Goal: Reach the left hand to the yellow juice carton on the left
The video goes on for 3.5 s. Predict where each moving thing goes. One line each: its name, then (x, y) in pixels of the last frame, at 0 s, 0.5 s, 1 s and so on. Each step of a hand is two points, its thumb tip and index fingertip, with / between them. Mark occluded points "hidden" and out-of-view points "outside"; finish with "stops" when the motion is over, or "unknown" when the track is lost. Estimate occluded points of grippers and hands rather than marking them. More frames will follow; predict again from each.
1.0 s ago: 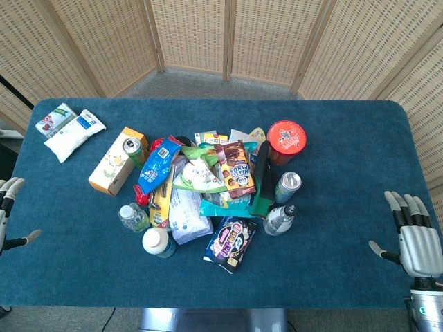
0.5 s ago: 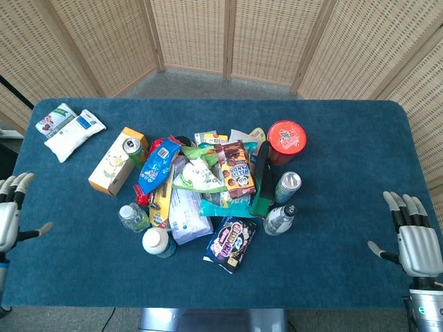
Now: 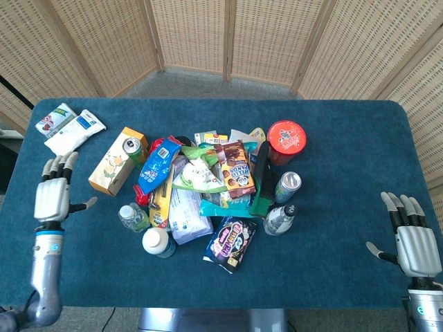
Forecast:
yellow juice carton: (118, 161) (119, 161) (118, 161) (115, 159) (111, 155) (113, 154) (111, 144) (106, 129)
left robot hand: (96, 198)/(77, 152) (116, 186)/(97, 144) (117, 187)/(99, 145) (106, 186)/(88, 145) (97, 179)/(82, 136) (104, 178)/(91, 142) (102, 170)/(86, 139) (97, 158)/(76, 127)

